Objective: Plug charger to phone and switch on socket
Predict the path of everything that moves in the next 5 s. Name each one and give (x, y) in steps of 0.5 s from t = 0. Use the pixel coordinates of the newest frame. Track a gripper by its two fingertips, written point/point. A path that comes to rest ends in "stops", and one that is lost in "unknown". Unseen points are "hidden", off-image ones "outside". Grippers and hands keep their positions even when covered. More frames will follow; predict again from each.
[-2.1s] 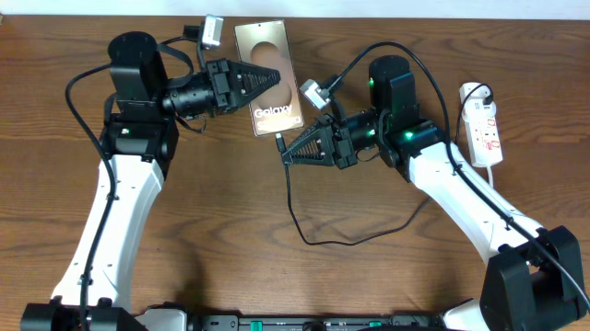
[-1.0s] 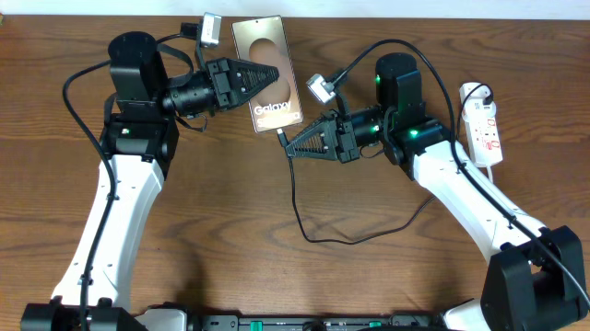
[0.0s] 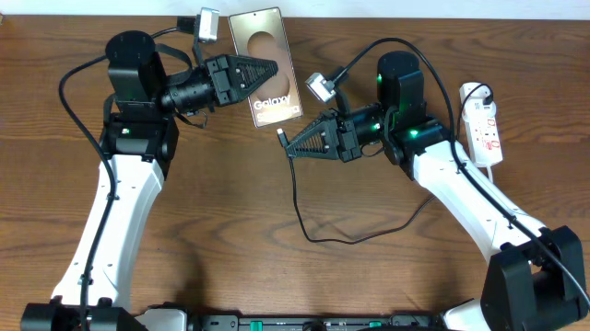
Galaxy smartphone: (265, 68) (265, 68) (268, 68) (270, 68) (272, 68) (273, 69) (274, 69) (275, 71) (276, 74) (277, 77) (281, 82)
robot's left gripper: (274, 66)/(275, 66) (274, 65)/(274, 65) (274, 66)/(274, 66) (280, 66)/(280, 65) (282, 66)/(282, 66) (282, 66)/(282, 66) (283, 67)/(283, 66) (284, 69)/(285, 69) (284, 71)/(285, 71) (282, 69)/(282, 69) (291, 81)/(291, 81)
robot's right gripper: (289, 151)/(289, 151) (293, 144)/(293, 144) (293, 143)/(293, 143) (293, 143)/(293, 143) (293, 143)/(293, 143) (293, 143)/(293, 143) (293, 144)/(293, 144) (293, 144)/(293, 144) (293, 141)/(293, 141) (292, 138)/(292, 137) (291, 132)/(288, 126)

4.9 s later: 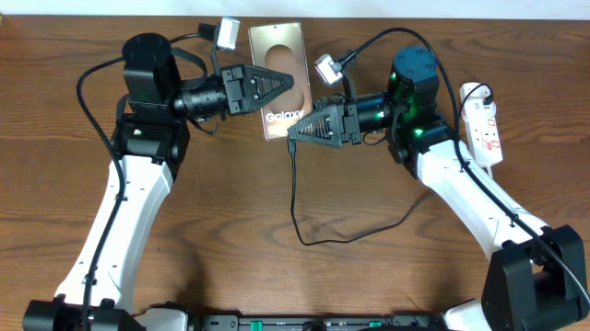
Galaxy smartphone: (280, 82) (282, 83) (290, 87) (292, 91) (291, 92) (299, 109) (303, 123) (304, 133) (303, 141) (302, 147) (302, 150)
black charger cable: (376, 231) (376, 231) (379, 230) (379, 230) (378, 231) (385, 251) (401, 264) (409, 271) (412, 273) stops
robot's left gripper: (290, 80)/(291, 80) (291, 81)/(292, 81) (298, 86)/(299, 86) (299, 87)/(301, 87) (275, 69)/(284, 67) (243, 67)/(256, 60) stops
robot's right gripper: (292, 133)/(289, 127) (294, 136)/(287, 124) (298, 123)/(295, 114) (296, 117)/(296, 117) (295, 117)/(295, 117) (304, 132)/(304, 132) (306, 142)/(306, 142) (306, 151)/(306, 151) (307, 159)/(307, 159) (301, 166)/(301, 166) (302, 167)/(307, 167)

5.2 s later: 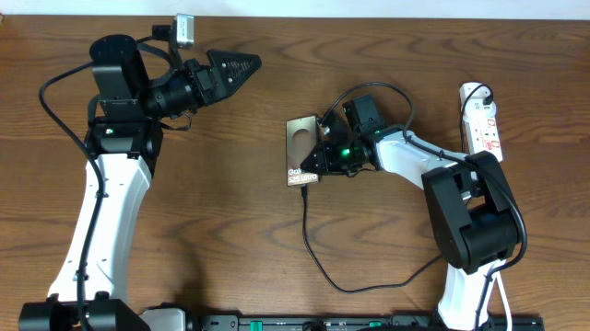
robot's right gripper: (302, 167)/(309, 167) (301, 166)/(314, 166) (302, 161)/(318, 162) (306, 159)/(327, 159) (355, 105)/(397, 105) (470, 90)/(521, 105) (531, 110)/(579, 132) (512, 126)/(554, 148) (503, 119)/(541, 140) (499, 120)/(535, 141) (497, 116)/(535, 135)

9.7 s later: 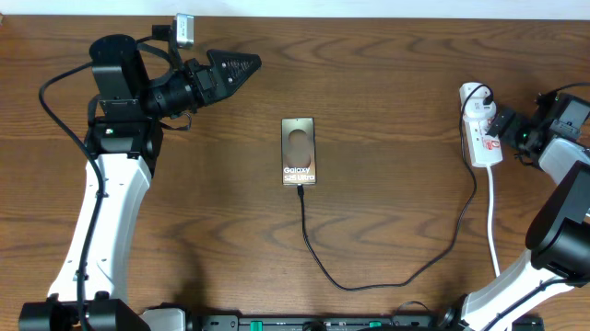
robot's right gripper: (495, 120)/(530, 139) (493, 118)/(528, 138) (493, 119)/(527, 139) (493, 119)/(525, 140) (492, 119)/(525, 141) (475, 124)/(507, 145) (477, 132)/(513, 150) (486, 125)/(524, 142) stops

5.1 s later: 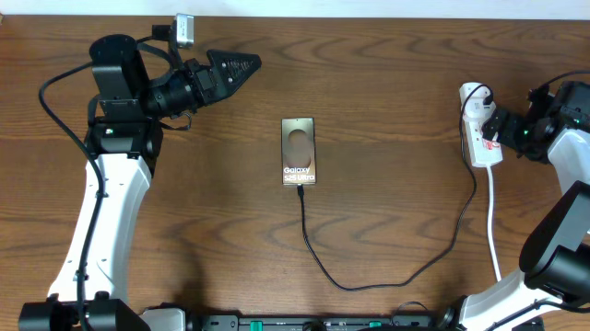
robot's right gripper: (486, 125)/(524, 142) (486, 125)/(524, 142) (495, 99)/(540, 112) (440, 77)/(494, 73) (380, 159)/(423, 145) (381, 184)/(423, 168) (385, 201)/(427, 186) (387, 213)/(429, 198) (395, 201)/(442, 186) (398, 199)/(447, 184) (398, 199)/(447, 184)

